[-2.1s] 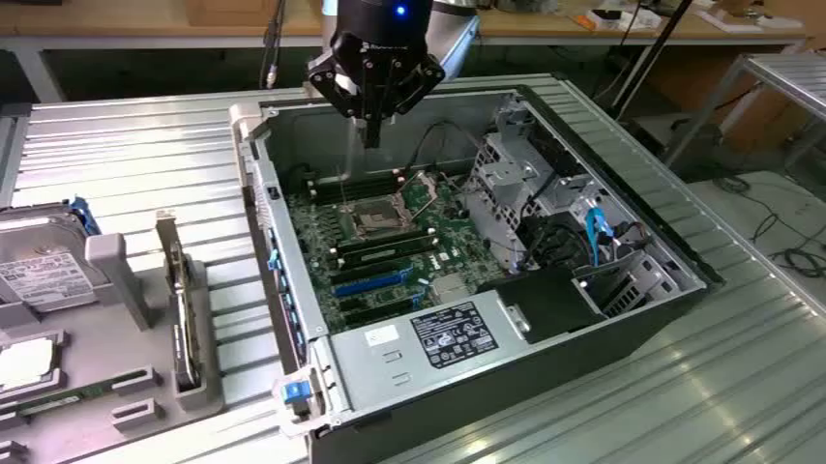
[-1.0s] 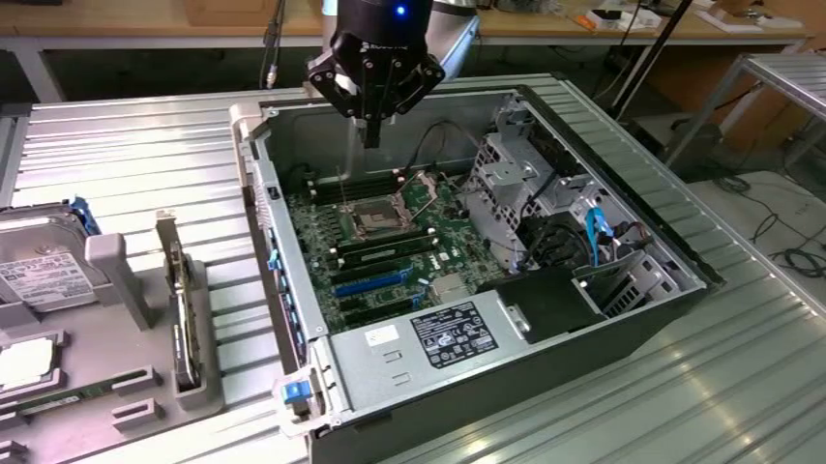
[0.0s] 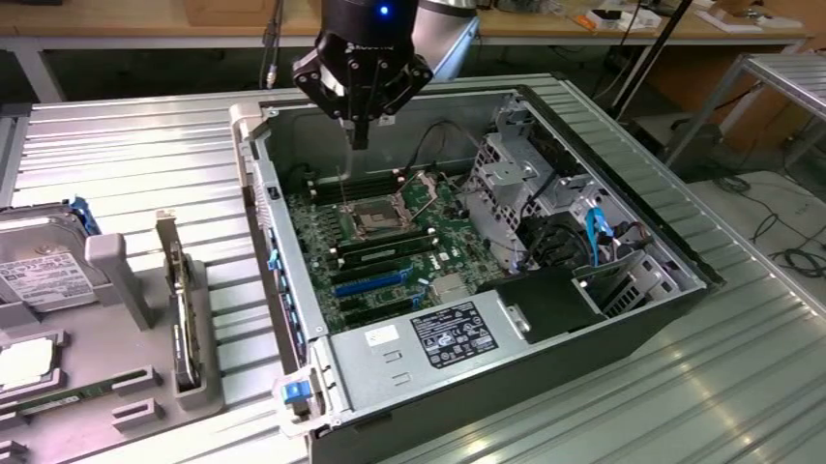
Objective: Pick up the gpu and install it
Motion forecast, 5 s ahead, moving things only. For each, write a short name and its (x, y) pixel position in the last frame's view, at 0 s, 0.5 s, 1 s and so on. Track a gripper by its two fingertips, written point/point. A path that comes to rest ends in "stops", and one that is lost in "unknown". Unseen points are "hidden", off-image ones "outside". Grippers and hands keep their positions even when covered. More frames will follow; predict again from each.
gripper: (358, 142)/(358, 142) (351, 143)/(351, 143) (341, 145)/(340, 145) (334, 146)/(334, 146) (328, 146)/(328, 146) (321, 148)/(320, 148) (315, 149)/(315, 149) (311, 150)/(310, 150) (305, 150)/(305, 150) (301, 152)/(300, 152) (297, 153)/(297, 153)

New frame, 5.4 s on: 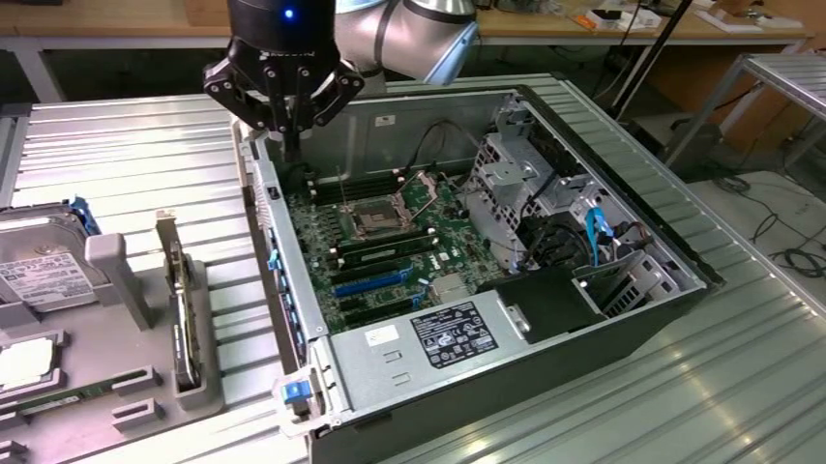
gripper: (293, 154)/(292, 154) (288, 155)/(287, 155) (283, 157)/(283, 157) (271, 159)/(271, 159) (259, 161)/(258, 161) (248, 164)/(248, 164) (241, 165)/(240, 165) (235, 167)/(234, 167) (229, 168)/(228, 168) (219, 171)/(218, 171) (211, 172)/(210, 173)

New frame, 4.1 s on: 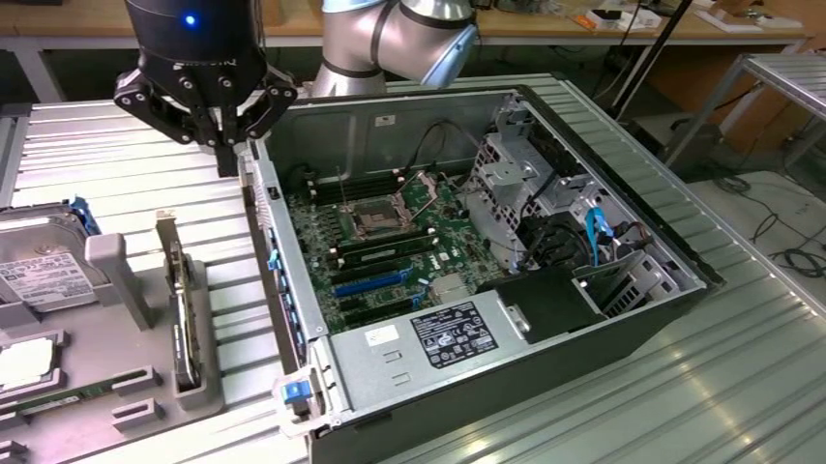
gripper: (228, 169)/(227, 169) (217, 171)/(216, 171) (209, 173)/(208, 173) (197, 176)/(196, 176) (179, 181)/(178, 181) (158, 190)/(158, 191) (135, 206)/(134, 206) (129, 209)/(128, 209) (150, 206)/(106, 211) stops

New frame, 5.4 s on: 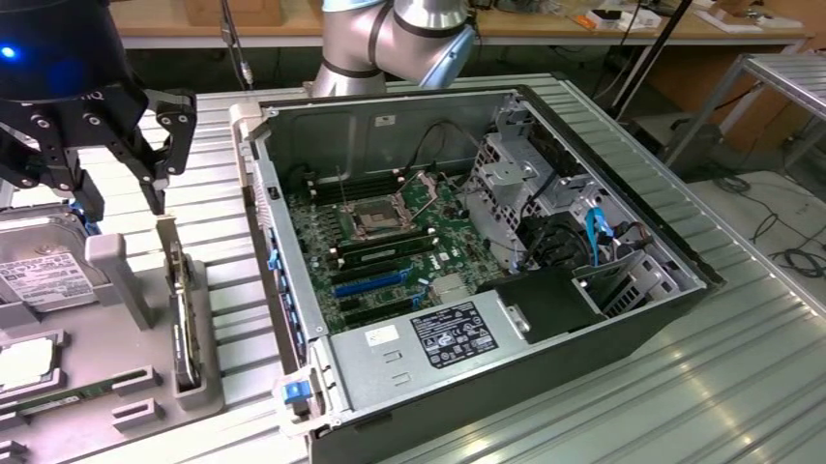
gripper: (155, 205)/(99, 211) (155, 205)/(99, 211) (159, 215)/(105, 221) (165, 225)/(112, 232) (169, 234)/(118, 241) (173, 242)/(123, 249) (177, 250)/(128, 258) (182, 272)/(133, 281) (186, 293)/(137, 302) (190, 302)/(143, 312) (194, 308)/(148, 317)

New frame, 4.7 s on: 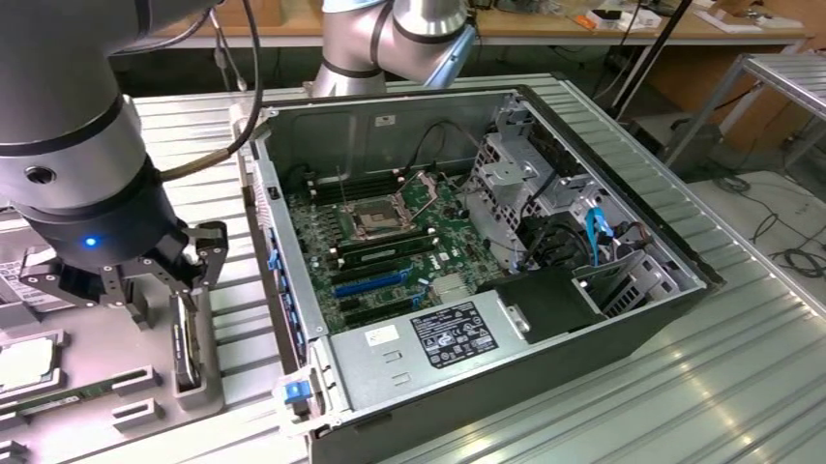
gripper: (192, 305)/(145, 314) (195, 310)/(150, 319) (198, 316)/(154, 325) (200, 321)/(157, 330) (202, 326)/(160, 335) (203, 327)/(161, 336) (202, 321)/(160, 330) stops

